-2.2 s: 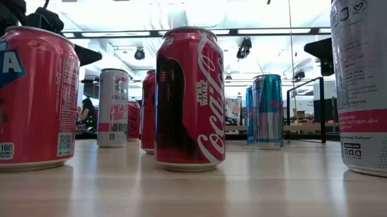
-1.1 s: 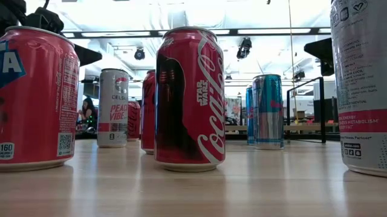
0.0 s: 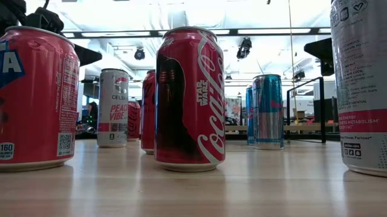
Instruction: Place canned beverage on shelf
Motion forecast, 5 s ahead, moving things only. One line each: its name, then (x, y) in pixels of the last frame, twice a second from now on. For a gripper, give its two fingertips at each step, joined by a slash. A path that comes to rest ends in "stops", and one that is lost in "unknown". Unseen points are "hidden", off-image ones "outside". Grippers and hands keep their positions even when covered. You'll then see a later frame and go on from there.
robot's left gripper: (101, 58)/(101, 58) (101, 58)/(101, 58) (101, 58)/(101, 58) (100, 33)/(100, 33) (95, 14)/(95, 14) (98, 6)/(98, 6) (111, 9)/(111, 9) (137, 16)/(137, 16) (148, 29)/(148, 29) (144, 21)/(144, 21) (145, 23)/(145, 23)
robot's right gripper: (304, 57)/(304, 57) (304, 57)/(304, 57) (304, 57)/(304, 57) (304, 55)/(304, 56) (298, 37)/(298, 37) (291, 35)/(291, 36) (286, 24)/(286, 24) (284, 20)/(284, 20) (282, 39)/(282, 39) (274, 33)/(274, 33) (265, 37)/(265, 37)

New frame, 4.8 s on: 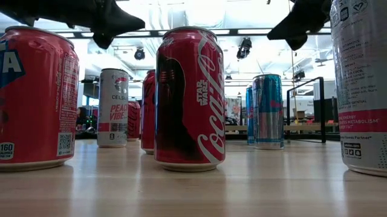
blue and silver Red Bull can: (268, 112) (268, 112) (268, 112) (268, 112) (268, 112) (268, 112) (268, 112) (268, 112) (268, 112) (249, 83) (224, 52)
robot's left gripper: (144, 25)/(144, 25) (145, 22)/(145, 22) (145, 19)/(145, 19) (146, 14)/(146, 14) (146, 9)/(146, 9) (146, 8)/(146, 8) (146, 9)/(146, 9) (146, 9)/(146, 9) (146, 10)/(146, 10) (146, 10)/(146, 10) (146, 6)/(146, 6)
robot's right gripper: (268, 35)/(268, 36) (262, 48)/(262, 48) (262, 54)/(262, 54) (263, 47)/(259, 57) (272, 59)/(268, 69) (273, 69)/(268, 79) (272, 81)/(267, 89) (269, 81)/(264, 89) (269, 86)/(266, 91) (250, 54)/(249, 64) (226, 25)/(229, 34)

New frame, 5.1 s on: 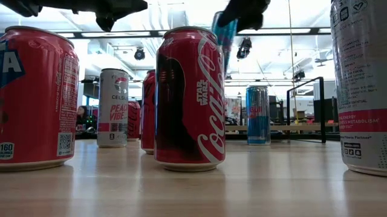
blue and silver Red Bull can: (220, 46) (215, 59) (227, 73) (242, 87) (242, 97) (246, 102) (249, 102) (252, 102) (252, 105) stops
robot's right gripper: (220, 26)/(223, 35) (208, 42)/(215, 47) (230, 65)/(237, 66) (238, 77)/(245, 78) (239, 85)/(245, 86) (241, 89)/(247, 90) (247, 88)/(253, 89) (249, 88)/(255, 90) (248, 90)/(255, 91) (250, 93)/(256, 94) (249, 94)/(256, 95)

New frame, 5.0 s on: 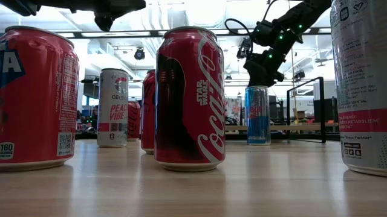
robot's right gripper: (249, 94)/(256, 95) (249, 94)/(257, 95) (248, 80)/(256, 82) (246, 53)/(253, 58) (257, 66)/(261, 69) (268, 84)/(268, 84) (267, 86)/(267, 86) (262, 86)/(262, 86) (257, 84)/(257, 84) (256, 86)/(256, 86) (260, 88)/(260, 88)

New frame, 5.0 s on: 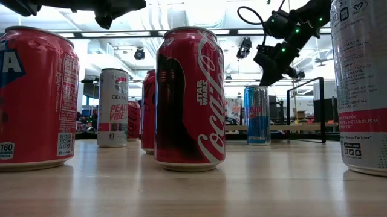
robot's left gripper: (145, 5)/(145, 5) (145, 5)/(145, 5) (145, 5)/(145, 5) (145, 5)/(145, 5) (145, 5)/(145, 5) (145, 5)/(145, 5) (145, 7)/(145, 7) (145, 7)/(145, 7) (145, 7)/(145, 7) (145, 5)/(145, 5) outside
robot's right gripper: (261, 88)/(261, 88) (260, 88)/(260, 88) (260, 88)/(260, 88) (257, 87)/(257, 87) (254, 85)/(254, 85) (254, 89)/(254, 89) (252, 93)/(252, 93) (252, 93)/(252, 93) (249, 79)/(249, 79) (247, 40)/(247, 40) (252, 14)/(252, 14)

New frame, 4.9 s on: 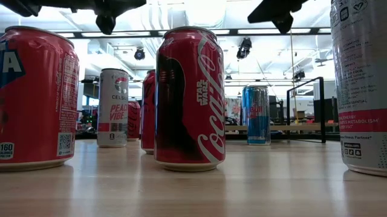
robot's left gripper: (145, 1)/(145, 1) outside outside (158, 6)/(158, 6) (141, 32)/(141, 32) (142, 51)/(142, 51) (137, 60)/(137, 60) (137, 60)/(137, 60) (142, 63)/(136, 58) (156, 65)/(146, 55) (162, 63)/(155, 54)
robot's right gripper: (249, 19)/(249, 19) outside (263, 5)/(263, 5) stops

